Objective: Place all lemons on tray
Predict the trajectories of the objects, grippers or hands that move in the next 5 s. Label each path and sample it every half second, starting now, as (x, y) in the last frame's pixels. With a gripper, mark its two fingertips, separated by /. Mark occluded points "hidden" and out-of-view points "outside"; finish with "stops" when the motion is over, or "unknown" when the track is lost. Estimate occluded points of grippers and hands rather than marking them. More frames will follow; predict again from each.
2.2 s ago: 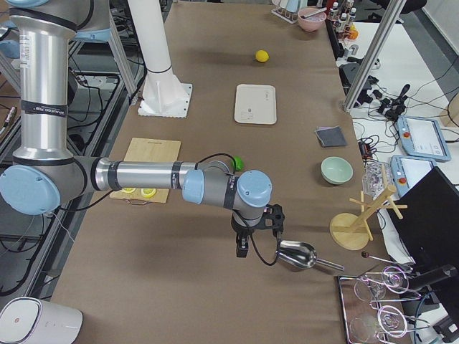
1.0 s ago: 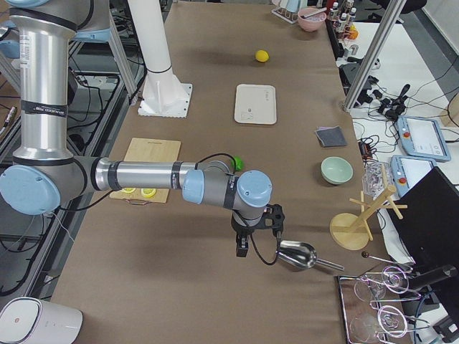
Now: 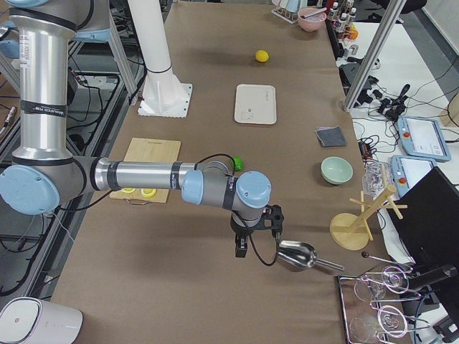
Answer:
robot's left gripper: outside outside outside outside outside outside/(266, 2) (277, 4)/(274, 10) (281, 12)/(279, 18) (285, 16)/(283, 22) (289, 18)/(286, 23) (286, 29)/(283, 34)
robot's right gripper: (239, 225)/(239, 251) (240, 225)/(239, 251) (240, 224)/(239, 250) (243, 217)/(244, 243) (253, 199)/(256, 224) (261, 188)/(264, 211) (263, 171)/(264, 194) (265, 160)/(260, 180) (260, 156)/(251, 173) (248, 153)/(238, 167) (244, 156)/(234, 170)

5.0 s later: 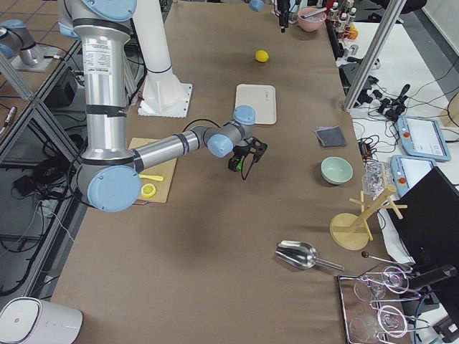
green lime: (237, 163) (238, 165) (240, 163) (244, 152) (251, 134) (258, 116) (260, 110) (261, 104) stops
robot's left gripper: (286, 29)/(283, 33) (287, 30)/(283, 35) (287, 30)/(284, 35) (286, 32)/(282, 37) (281, 37)/(278, 42) (275, 44)/(271, 49) (270, 49)/(265, 54) (267, 52)/(262, 58) (266, 55)/(261, 60) (264, 57)/(261, 60) (268, 59)/(265, 61)
robot's right gripper: (244, 156)/(234, 170) (240, 156)/(231, 169) (238, 157)/(229, 169) (243, 148)/(238, 156) (252, 127)/(247, 136) (256, 110)/(253, 120) (257, 103)/(256, 113) (257, 99)/(256, 109) stops

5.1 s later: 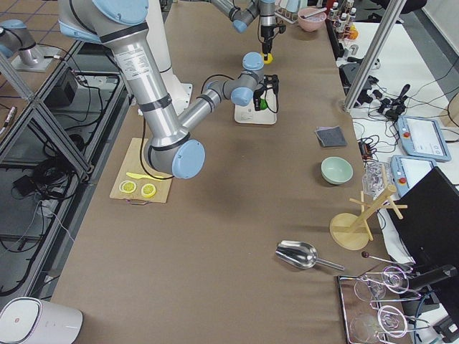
yellow lemon: (266, 58) (265, 62) (264, 64) hidden hidden hidden hidden hidden hidden (259, 88) (259, 88)
robot's left gripper: (268, 59)/(266, 62) (268, 62)/(266, 64) (265, 67)/(264, 69) (262, 74)/(261, 76) (258, 87)/(257, 90) (259, 91)/(258, 95) (261, 88)/(260, 94) (267, 76)/(264, 82) (270, 56)/(265, 61) (268, 31)/(264, 36) (267, 3)/(263, 10)
robot's right gripper: (257, 101)/(258, 110) (258, 106)/(259, 114) (255, 109)/(256, 118) (257, 103)/(258, 115) (266, 96)/(267, 110) (269, 96)/(271, 111) (270, 95)/(272, 110) (273, 99)/(276, 115) (273, 117)/(279, 134) (277, 145)/(283, 164) (277, 192)/(287, 212)

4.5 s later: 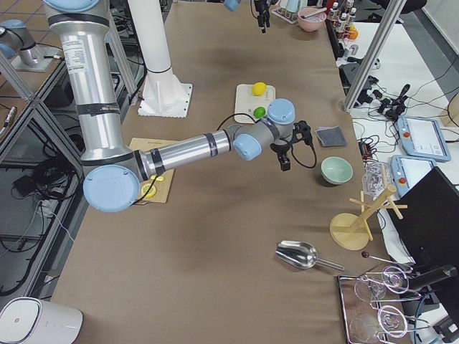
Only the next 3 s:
robot's left gripper: (268, 29)/(264, 34) (268, 1)/(263, 8) outside outside outside stops
robot's right gripper: (277, 148)/(283, 167) (276, 196)/(287, 216) (269, 219)/(279, 243) (246, 219)/(252, 244) (231, 220)/(234, 247) stops

